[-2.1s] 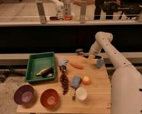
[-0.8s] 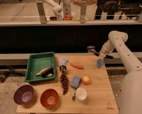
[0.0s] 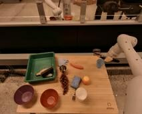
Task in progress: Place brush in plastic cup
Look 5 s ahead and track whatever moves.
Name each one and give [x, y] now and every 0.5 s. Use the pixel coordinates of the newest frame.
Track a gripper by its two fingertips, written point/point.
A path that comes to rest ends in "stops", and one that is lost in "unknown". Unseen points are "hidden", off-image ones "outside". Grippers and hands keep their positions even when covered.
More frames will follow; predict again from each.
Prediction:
black-handled dish brush: [105, 56] [101, 58] [100, 58] [100, 59] [100, 59] [101, 59] [100, 59] [99, 59] [99, 58] [100, 58] [101, 58]
robot's right gripper: [105, 59]/[105, 58] [103, 61]/[103, 60] [103, 62]/[103, 61] [102, 62]/[102, 61] [104, 62]/[104, 61] [104, 62]/[104, 61] [103, 62]/[103, 61] [101, 62]/[101, 61] [101, 62]/[101, 60] [103, 61]/[103, 60] [104, 62]/[104, 60]

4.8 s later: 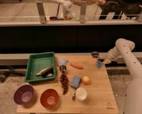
black-handled dish brush: [101, 58] [101, 58] [101, 59] [101, 59] [100, 59] [98, 66] [97, 70] stops
robot's right gripper: [103, 61]/[103, 60] [104, 62]/[104, 61] [104, 62]/[104, 61] [104, 64]/[104, 60] [104, 67]/[103, 56] [104, 68]/[103, 57] stops

